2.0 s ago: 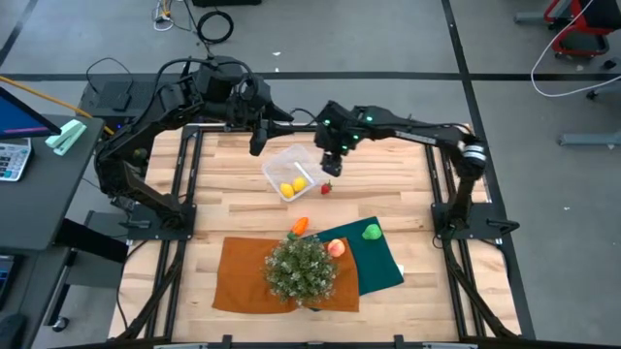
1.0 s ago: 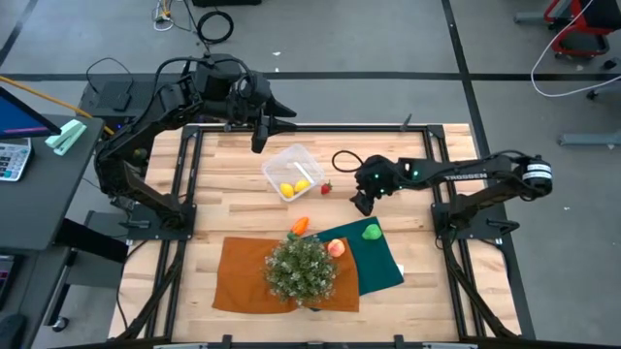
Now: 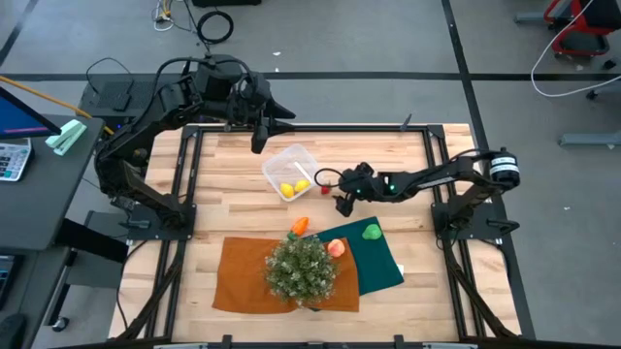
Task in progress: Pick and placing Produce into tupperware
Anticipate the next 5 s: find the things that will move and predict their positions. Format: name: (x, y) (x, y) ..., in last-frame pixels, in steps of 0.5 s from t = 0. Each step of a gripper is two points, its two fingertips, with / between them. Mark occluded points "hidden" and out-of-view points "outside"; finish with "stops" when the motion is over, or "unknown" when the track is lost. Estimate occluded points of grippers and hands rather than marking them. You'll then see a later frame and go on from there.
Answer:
red strawberry: (326, 188) (326, 188) (326, 188) (326, 188) (326, 188) (326, 188) (326, 188) (326, 186) (326, 178) (321, 168) (304, 164)
robot's right gripper: (332, 195)/(344, 178) (327, 196)/(338, 179) (319, 196)/(331, 179) (318, 198)/(329, 182) (320, 195)/(328, 183) (322, 191)/(327, 184) (322, 190)/(326, 186) (325, 191)/(328, 188) (331, 180)/(334, 176) (317, 171)/(320, 166) (296, 164)/(298, 160)

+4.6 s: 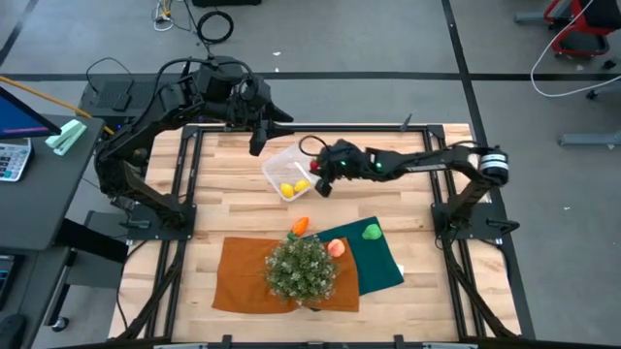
red strawberry: (315, 165) (301, 164) (293, 165) (293, 169) hidden hidden hidden hidden hidden hidden hidden
robot's right gripper: (312, 168)/(314, 164) (294, 166)/(296, 161) (291, 168)/(292, 163) (293, 174)/(295, 169) (294, 175)/(296, 171) (295, 175)/(297, 170) (295, 175)/(297, 170) (298, 177)/(300, 173) (296, 179)/(300, 170) (297, 169)/(301, 159) (335, 171)/(338, 161)

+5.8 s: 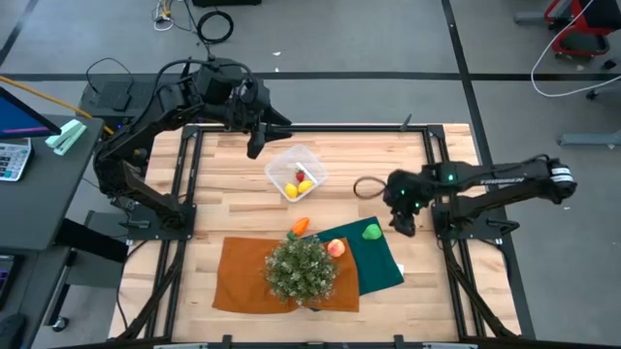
green pear: (372, 232) (372, 232) (372, 232) (372, 232) (372, 232) (372, 232) (371, 232) (369, 229) (364, 218) (348, 189) (324, 173)
robot's right gripper: (390, 225)/(391, 216) (386, 240)/(382, 225) (378, 241)/(373, 221) (374, 244)/(369, 224) (373, 243)/(369, 226) (372, 241)/(369, 228) (372, 240)/(369, 229) (370, 237)/(368, 226) (366, 226)/(364, 215) (352, 193)/(352, 182) (325, 181)/(326, 170)

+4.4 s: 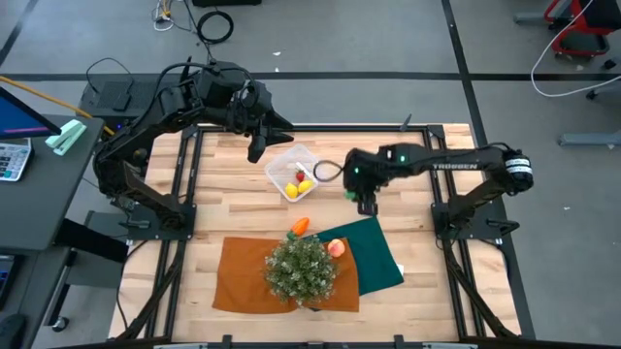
green pear: (353, 192) (329, 176) (307, 167) (291, 167) (286, 168) stops
robot's left gripper: (293, 128)/(293, 139) (292, 129)/(292, 141) (283, 126)/(283, 138) (278, 124)/(278, 136) (273, 123)/(273, 135) stops
robot's right gripper: (354, 199)/(354, 188) (330, 183)/(331, 172) (305, 174)/(306, 164) (291, 175)/(292, 165) (284, 174)/(286, 165) stops

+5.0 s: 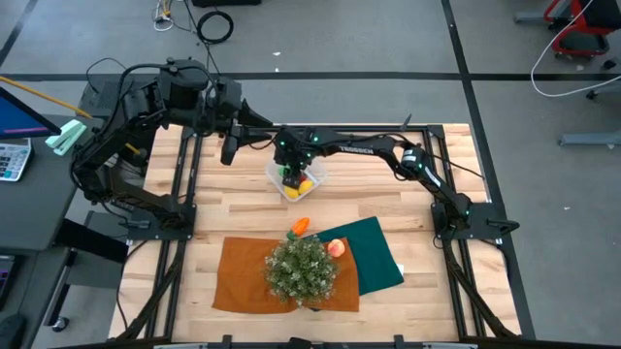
robot's left gripper: (272, 125)/(272, 137) (272, 125)/(272, 137) (272, 126)/(272, 137) (272, 126)/(272, 137) (272, 126)/(272, 137) (274, 119)/(274, 130) (279, 110)/(281, 121) (285, 113)/(287, 123) stops
robot's right gripper: (286, 176)/(288, 167) (291, 178)/(294, 169) (294, 181)/(298, 169) (290, 173)/(294, 158) (319, 171)/(321, 157) (371, 187)/(377, 176) (385, 232)/(387, 220) (369, 240)/(365, 225) (355, 246)/(345, 227) (350, 257)/(338, 238) (341, 257)/(331, 238)

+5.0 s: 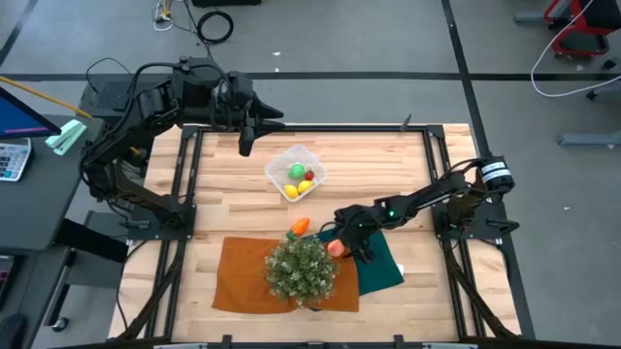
pink peach: (336, 248) (336, 249) (337, 249) (337, 250) (338, 250) (336, 239) (332, 221) (329, 202) (314, 182) (291, 165) (287, 171)
robot's right gripper: (341, 257)/(331, 238) (340, 258)/(330, 240) (341, 261)/(331, 244) (340, 259)/(332, 245) (339, 257)/(333, 246) (338, 256)/(333, 246) (339, 249)/(334, 239) (334, 218)/(331, 207) (311, 183)/(312, 172) (289, 170)/(290, 160) (285, 177)/(286, 167)

